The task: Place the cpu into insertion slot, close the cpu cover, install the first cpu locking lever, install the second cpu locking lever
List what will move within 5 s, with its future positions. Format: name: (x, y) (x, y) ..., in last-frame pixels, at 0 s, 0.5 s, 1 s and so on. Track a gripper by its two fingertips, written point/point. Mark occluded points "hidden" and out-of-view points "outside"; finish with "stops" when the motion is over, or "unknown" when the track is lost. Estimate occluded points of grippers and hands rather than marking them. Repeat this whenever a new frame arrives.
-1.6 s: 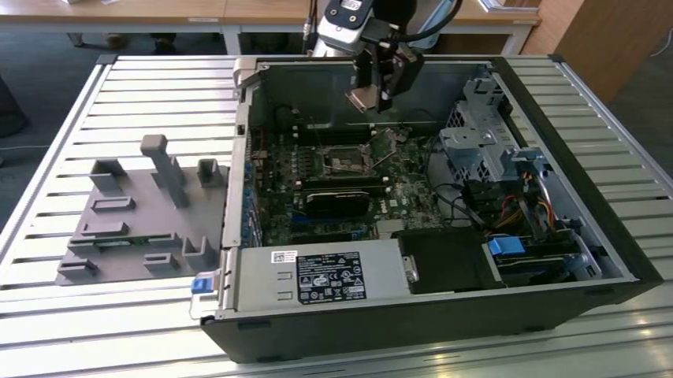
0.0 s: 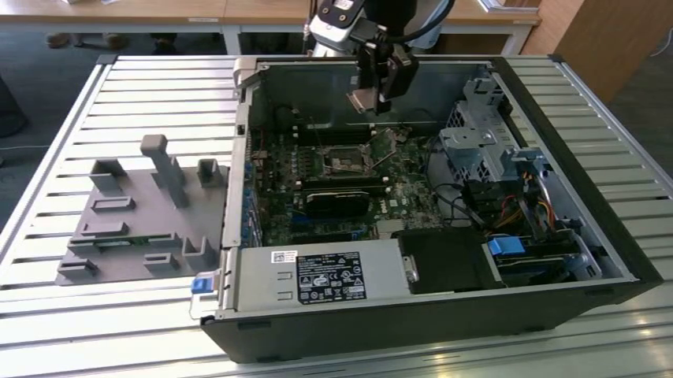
silver cpu chip: (365, 100) (365, 100) (364, 101) (363, 102) (363, 103) (361, 106) (360, 112) (358, 117) (358, 120) (356, 124) (355, 126)
gripper: (379, 120)/(365, 100) (379, 121)/(366, 100) (378, 122)/(368, 101) (377, 123)/(368, 102) (374, 125)/(366, 105) (372, 128)/(364, 108) (371, 132)/(363, 112) (370, 136)/(363, 116) (370, 140)/(363, 120) (369, 144)/(362, 124) (367, 146)/(361, 126)

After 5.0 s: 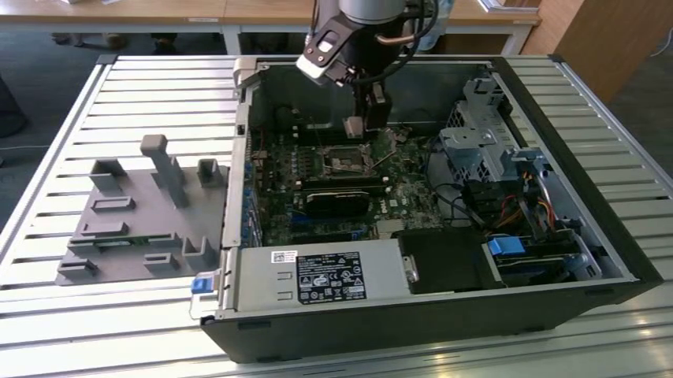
silver cpu chip: (355, 126) (355, 127) (354, 129) (353, 130) (353, 132) (352, 133) (352, 134) (351, 135) (350, 137) (348, 140) (346, 143)
gripper: (367, 146)/(361, 126) (367, 147)/(360, 127) (365, 148)/(359, 128) (365, 149)/(359, 130) (364, 151)/(358, 131) (364, 152)/(358, 133) (363, 153)/(357, 134) (363, 153)/(357, 134) (361, 155)/(356, 136) (358, 158)/(353, 139) (356, 161)/(351, 142)

